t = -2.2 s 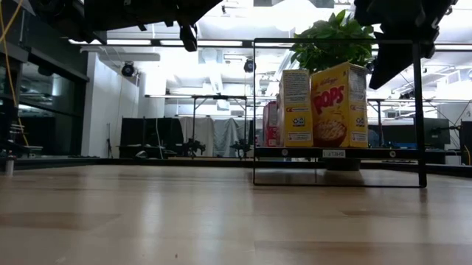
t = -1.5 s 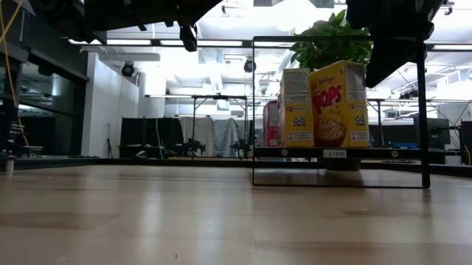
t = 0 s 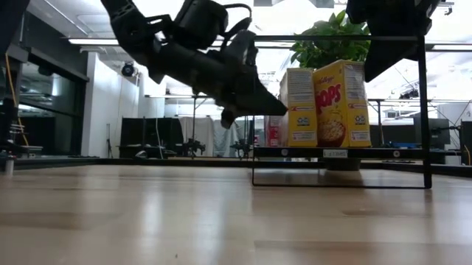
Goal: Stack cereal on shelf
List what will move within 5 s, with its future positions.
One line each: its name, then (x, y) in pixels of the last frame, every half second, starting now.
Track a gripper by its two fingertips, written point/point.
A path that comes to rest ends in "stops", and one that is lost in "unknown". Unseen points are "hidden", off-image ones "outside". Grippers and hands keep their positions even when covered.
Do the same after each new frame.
robot's right gripper: (365, 82)/(365, 82) (357, 78)/(357, 78) (349, 70)/(349, 70) (357, 3)/(357, 3) outside outside (427, 91)/(427, 91) (372, 124)/(372, 124) (350, 121)/(350, 121) (332, 120)/(332, 120) (328, 121)/(328, 121)

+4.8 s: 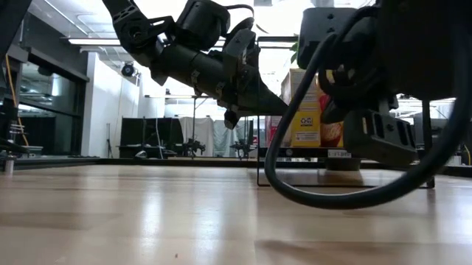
robot's left gripper: (288, 112)/(288, 112) (288, 112)/(288, 112) (289, 111)/(289, 111) (288, 111)/(288, 111) (289, 111)/(289, 111) (289, 110)/(289, 110) (280, 91)/(280, 91) (223, 18)/(223, 18) (145, 42)/(145, 42) (126, 67)/(126, 67) (121, 47)/(121, 47)
robot's right gripper: (325, 121)/(325, 121) (379, 102)/(379, 102) (416, 64)/(416, 64) (352, 92)/(352, 92) (352, 104)/(352, 104) (339, 104)/(339, 104) (402, 115)/(402, 115) outside outside (439, 25)/(439, 25) (418, 34)/(418, 34)

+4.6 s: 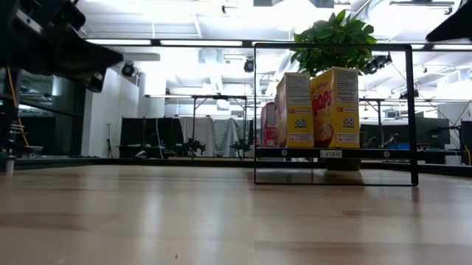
robot's left gripper: (123, 61)/(123, 61) (121, 48)/(121, 48) (122, 48)/(122, 48) (122, 48)/(122, 48) (122, 48)/(122, 48) (122, 50)/(122, 49) (113, 43)/(112, 43) (110, 68)/(109, 67) (116, 62)/(116, 62) (111, 54)/(110, 54) (110, 55)/(110, 55)
robot's right gripper: (432, 35)/(432, 35) (422, 21)/(422, 21) (373, 19)/(373, 19) (381, 26)/(381, 26) (390, 54)/(390, 54) (390, 63)/(390, 63) stops

